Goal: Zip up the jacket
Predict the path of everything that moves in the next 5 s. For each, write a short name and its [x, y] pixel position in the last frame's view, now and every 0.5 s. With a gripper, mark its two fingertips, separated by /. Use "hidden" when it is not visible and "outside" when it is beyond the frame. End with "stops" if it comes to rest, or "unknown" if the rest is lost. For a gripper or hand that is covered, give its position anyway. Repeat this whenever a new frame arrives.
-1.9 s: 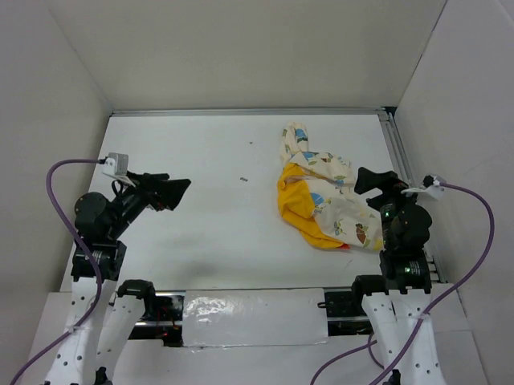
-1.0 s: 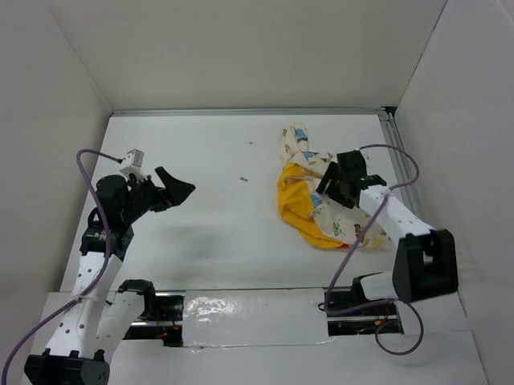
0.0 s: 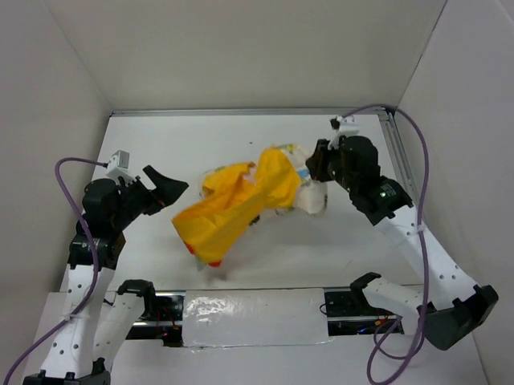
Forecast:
yellow and cream printed hooded jacket: [249, 199] [274, 224] [275, 225] [288, 210] [311, 109] [250, 198] [249, 202] [251, 203] [239, 207] [239, 206] [237, 203]
robot's left gripper: [168, 191]/[186, 182] [193, 213]/[211, 201] [223, 278]/[237, 276] [251, 214]/[251, 214] [233, 82]/[233, 82] [160, 165]/[177, 152] [209, 191]/[226, 184] [221, 208]/[238, 199] [243, 155]/[258, 148] [238, 150]/[253, 142] [227, 227]/[246, 224]
robot's right gripper: [305, 161]/[313, 161] [317, 194]/[342, 203] [317, 198]/[341, 208] [332, 183]/[332, 183] [379, 95]/[379, 95] [279, 224]/[305, 227] [281, 158]/[305, 164] [276, 171]/[298, 176] [257, 237]/[281, 237] [256, 219]/[282, 215] [296, 230]/[301, 230]

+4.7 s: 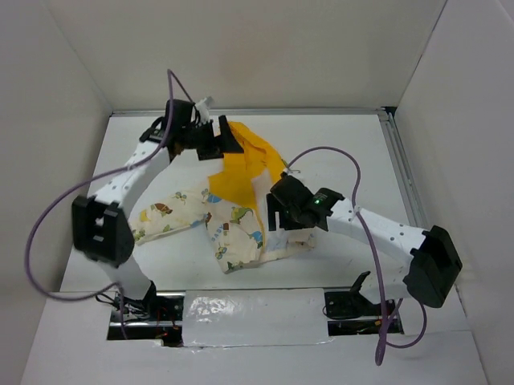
robot's left gripper: [225, 157]/[244, 151] [222, 257]/[242, 253] [222, 247]/[243, 241] [216, 247]/[238, 241] [215, 249]/[237, 242] [215, 250]/[236, 244] [216, 250]/[238, 244] [216, 250]/[238, 245] [216, 252]/[239, 247] [218, 251]/[240, 247] [220, 254]/[243, 252]
robot's right gripper: [271, 225]/[295, 224] [289, 226]/[289, 226] [286, 239]/[299, 243] [280, 223]/[307, 226] [280, 241]/[288, 241] [265, 231]/[265, 231] [275, 252]/[282, 252] [272, 253]/[283, 253] [275, 254]/[296, 255] [275, 258]/[293, 258] [280, 259]/[286, 259]

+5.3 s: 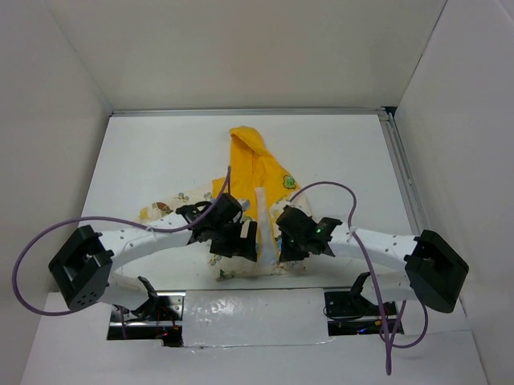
yellow and cream printed hooded jacket: [243, 211] [243, 211] [243, 211] [245, 209] [241, 198] [243, 202] stops
robot's left gripper: [232, 256]/[255, 258] [239, 264]/[252, 268] [242, 268]/[249, 270] [252, 254]/[252, 254] [252, 202]/[253, 202] [253, 204]/[253, 204] [253, 205]/[253, 205] [252, 204]/[252, 204] [252, 210]/[252, 210] stops
robot's right gripper: [282, 259]/[282, 259] [282, 250]/[282, 250] [284, 252]/[284, 252] [282, 246]/[282, 246] [270, 205]/[270, 205] [267, 203]/[267, 203] [266, 202]/[266, 202] [266, 206]/[266, 206] stops

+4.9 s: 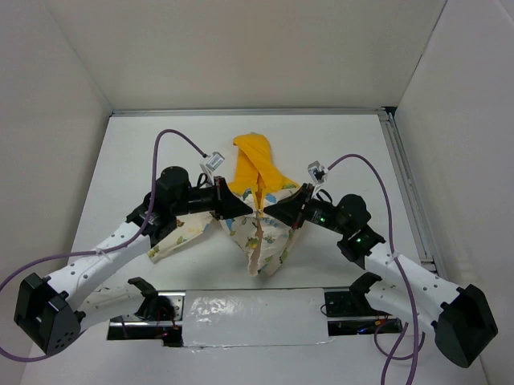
robot's left gripper: [252, 209]/[252, 209] [252, 209]/[252, 209] [253, 211]/[253, 211] [252, 210]/[252, 210] [251, 208]/[251, 208] [252, 210]/[252, 210] [252, 209]/[252, 209] [252, 210]/[252, 210] [253, 213]/[253, 213] [254, 217]/[254, 217] [257, 227]/[257, 227]

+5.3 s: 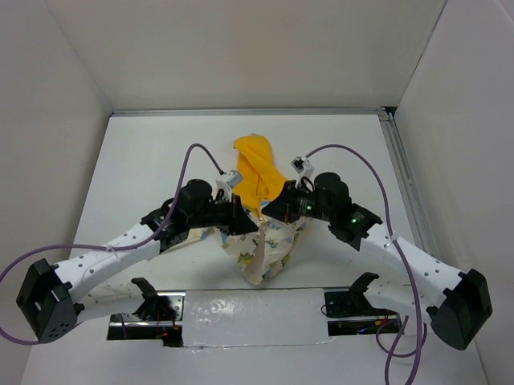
robot's right gripper: [263, 209]/[263, 209] [261, 217]/[278, 213] [262, 238]/[282, 220] [256, 236]/[271, 219] [257, 222]/[259, 220] [253, 233]/[265, 219] [260, 223]/[261, 222] [258, 226]/[258, 226] [256, 227]/[257, 226] [252, 235]/[263, 223] [256, 225]/[262, 220]

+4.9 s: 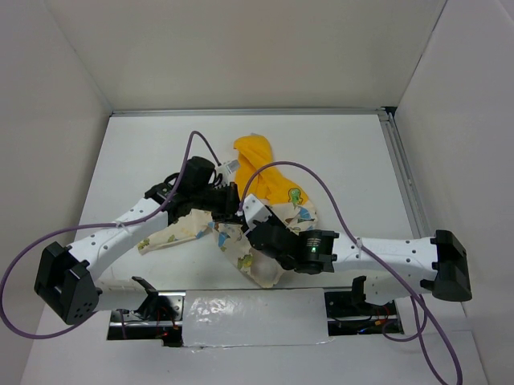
yellow and cream printed hooded jacket: [250, 213] [250, 213] [249, 213] [249, 212] [250, 212] [251, 213] [255, 212] [259, 209] [258, 193] [254, 188] [254, 188]
robot's left gripper: [251, 223]/[251, 223] [250, 223]/[250, 223] [249, 222]/[249, 222] [253, 218]/[253, 218] [257, 222]/[257, 222] [252, 230]/[252, 230] [250, 235]/[250, 235] [244, 250]/[244, 250] [235, 218]/[236, 218] [210, 229]/[232, 222] [189, 189]/[212, 180]
robot's right gripper: [256, 228]/[265, 219] [258, 224]/[258, 224] [261, 218]/[261, 218] [264, 209]/[264, 209] [265, 200]/[265, 200] [265, 192]/[265, 192] [267, 182]/[267, 182] [276, 152]/[276, 152] [288, 134]/[295, 134] [321, 107]/[348, 117] [384, 153]/[408, 173]

